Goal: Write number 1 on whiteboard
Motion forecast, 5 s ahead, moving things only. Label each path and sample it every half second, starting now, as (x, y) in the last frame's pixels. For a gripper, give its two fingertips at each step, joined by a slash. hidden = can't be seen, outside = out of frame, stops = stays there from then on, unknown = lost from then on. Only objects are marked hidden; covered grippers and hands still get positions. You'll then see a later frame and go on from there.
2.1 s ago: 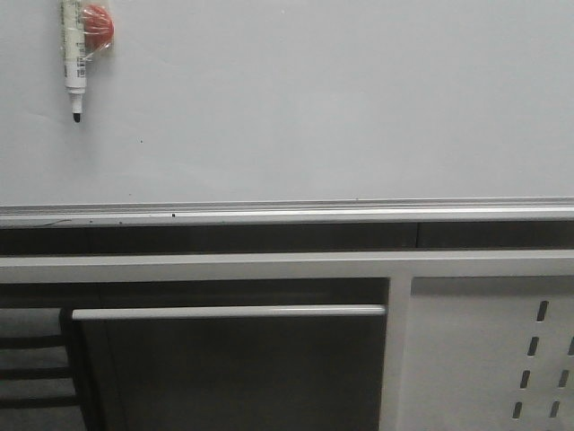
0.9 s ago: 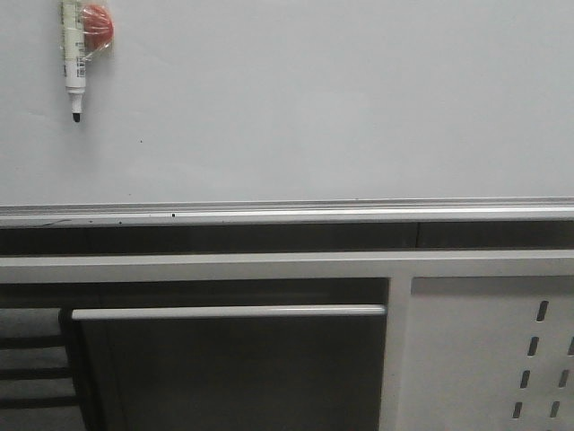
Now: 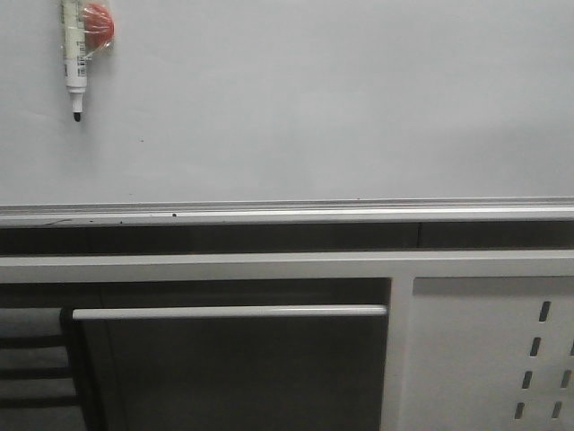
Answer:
white marker with red magnet: (79, 43) (79, 43) (82, 45) (87, 49) (122, 60) (265, 98) (361, 119) (357, 108) (358, 104) (367, 76) (386, 23)
left gripper: outside (34, 18)/(30, 9) (51, 26)/(46, 17) (80, 38)/(72, 29) (133, 64)/(123, 52) (276, 131)/(259, 106) (366, 167)/(345, 135) (362, 156)/(341, 124) (364, 152)/(343, 120) (363, 154)/(343, 121) outside

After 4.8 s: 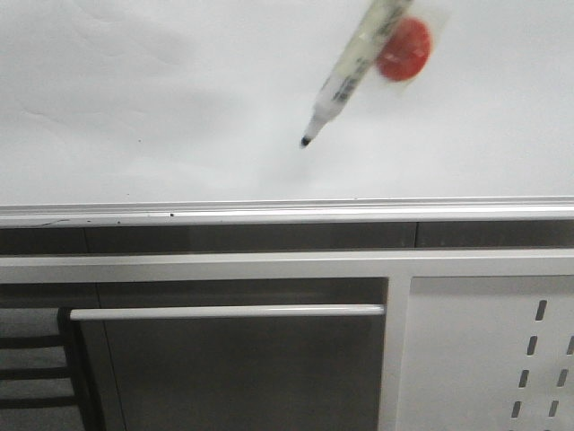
white marker with red magnet: (380, 31) (395, 11) (383, 7) (331, 24) (279, 42) (241, 19) (216, 6) (178, 13) (176, 12) (164, 11) (115, 13)
left gripper: outside outside outside outside outside outside outside outside outside (223, 23)/(194, 4) (165, 21)/(143, 8)

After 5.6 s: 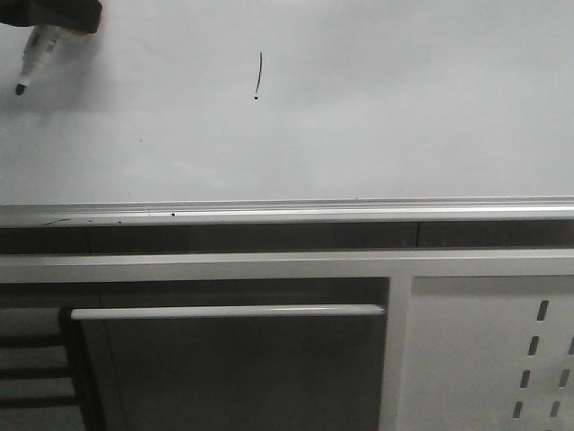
white marker with red magnet: (56, 14) hidden hidden hidden hidden hidden (96, 42) (99, 69) (107, 133) (106, 158) (102, 164)
left gripper: (96, 18)/(81, 13) outside outside outside outside outside (150, 35)/(109, 47) (150, 38)/(107, 53) (151, 41)/(102, 66) (152, 41)/(100, 68) (137, 18)/(93, 47)

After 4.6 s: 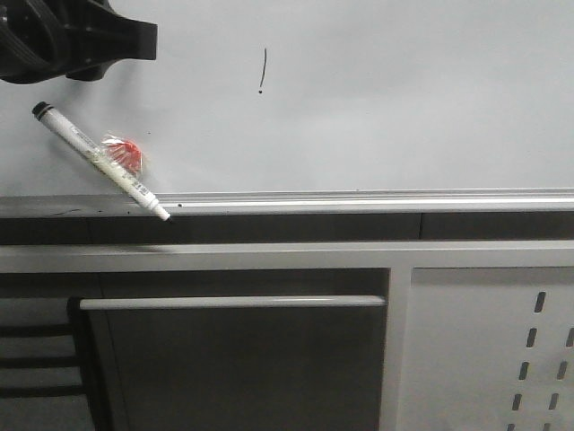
white marker with red magnet: (105, 161) (101, 165) (98, 168) stops
left gripper: (152, 41)/(100, 68) (134, 13)/(91, 41) outside outside outside outside outside outside outside outside outside

